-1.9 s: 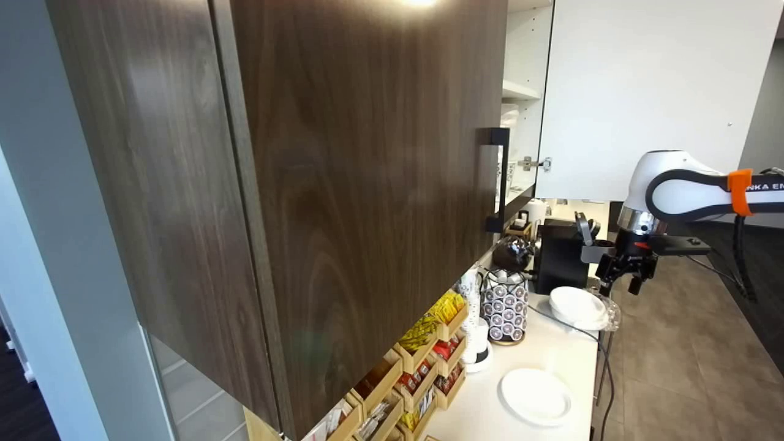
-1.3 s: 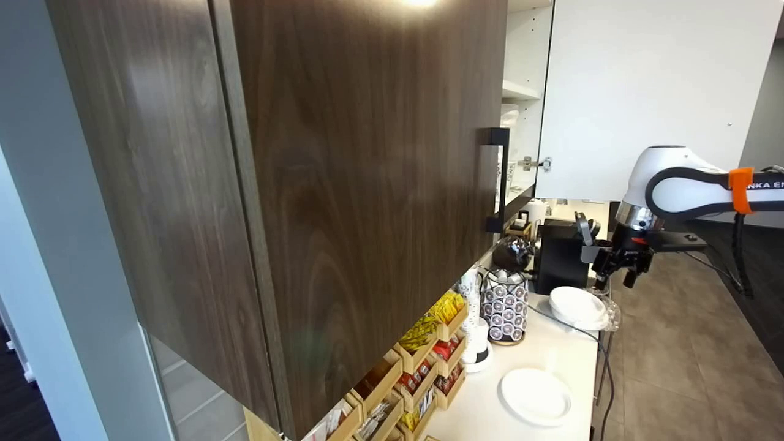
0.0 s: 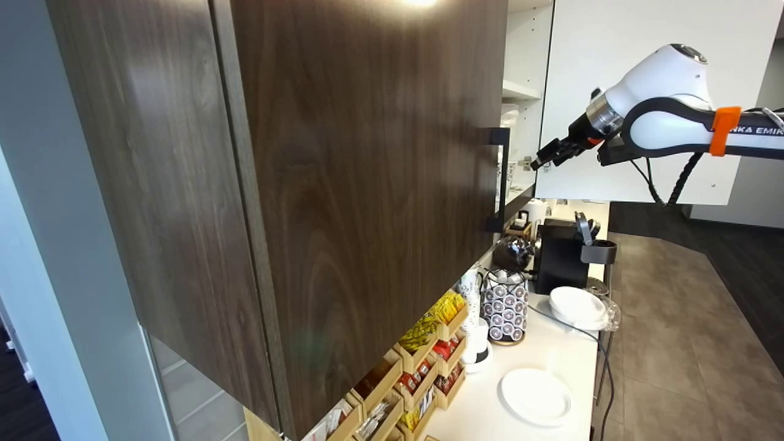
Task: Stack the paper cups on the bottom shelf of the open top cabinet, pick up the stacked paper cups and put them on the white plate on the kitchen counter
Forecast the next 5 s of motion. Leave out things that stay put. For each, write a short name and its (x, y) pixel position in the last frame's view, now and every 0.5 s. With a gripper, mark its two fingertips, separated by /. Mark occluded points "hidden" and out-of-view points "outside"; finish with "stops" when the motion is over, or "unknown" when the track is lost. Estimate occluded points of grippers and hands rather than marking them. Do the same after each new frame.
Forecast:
patterned paper cup: (505, 175) (505, 175) (505, 175) (505, 175) (505, 175) (508, 174) (513, 176) (517, 158) (505, 138) hidden hidden
gripper: (554, 163)/(534, 168) (548, 152)/(528, 157) (538, 151)/(518, 156) (535, 154)/(514, 155) (533, 159)/(511, 158) (527, 170)/(513, 169) (522, 172)/(520, 172) (532, 150)/(531, 150) (515, 122)/(515, 122) (496, 128)/(495, 128) (494, 138)/(493, 138)

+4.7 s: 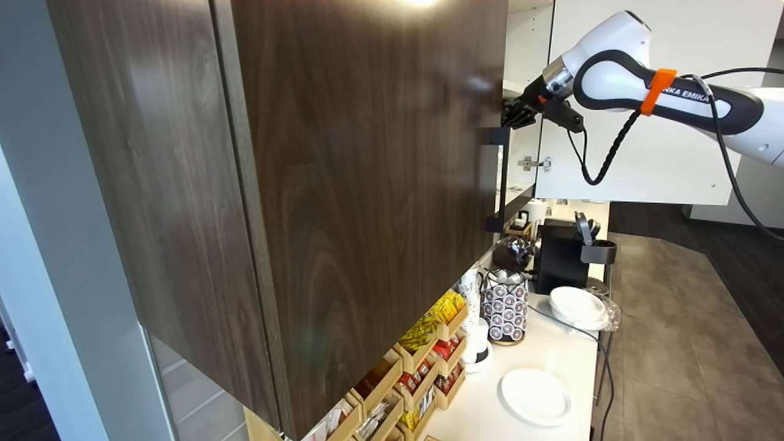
patterned paper cup: hidden hidden hidden hidden hidden hidden (534, 151) (553, 161) (552, 175) (553, 219) (562, 266)
patterned paper cup: hidden hidden hidden hidden hidden hidden (531, 156) (550, 166) (550, 180) (552, 224) (561, 271)
gripper: (494, 132)/(493, 132) (497, 141)/(496, 141) (499, 151)/(496, 150) (494, 165)/(482, 164) (491, 172)/(489, 171) (507, 149)/(506, 149) (540, 137)/(539, 137) (556, 152)/(556, 152) (557, 154)/(556, 155) (545, 207)/(545, 208) (558, 264)/(559, 264)

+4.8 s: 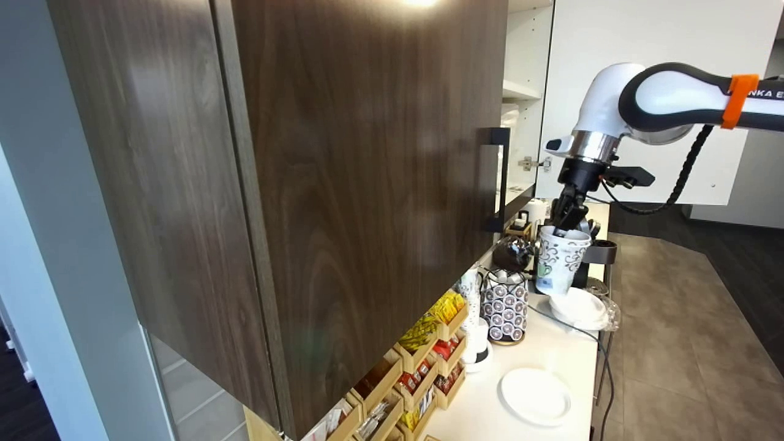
patterned paper cup: (561, 258) (564, 277) (567, 296) (568, 322) (560, 354) (552, 360) (550, 360) (546, 366) (544, 376) stops
patterned paper cup: (560, 263) (563, 282) (566, 301) (567, 327) (560, 358) (552, 363) (550, 364) (546, 369) (544, 379) stops
gripper: (554, 246)/(555, 246) (560, 277)/(560, 278) (559, 275)/(559, 276) (566, 312)/(566, 313) (559, 343)/(559, 344) (552, 349)/(552, 350) (551, 348)/(551, 349) (548, 354)/(547, 355) (548, 367)/(547, 368) stops

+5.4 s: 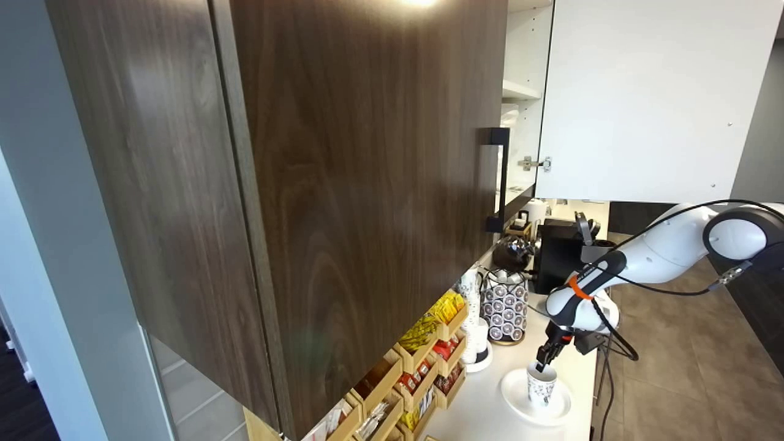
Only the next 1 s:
gripper: (544, 367)/(539, 371) (549, 349)/(537, 359) (565, 343)/(553, 354)

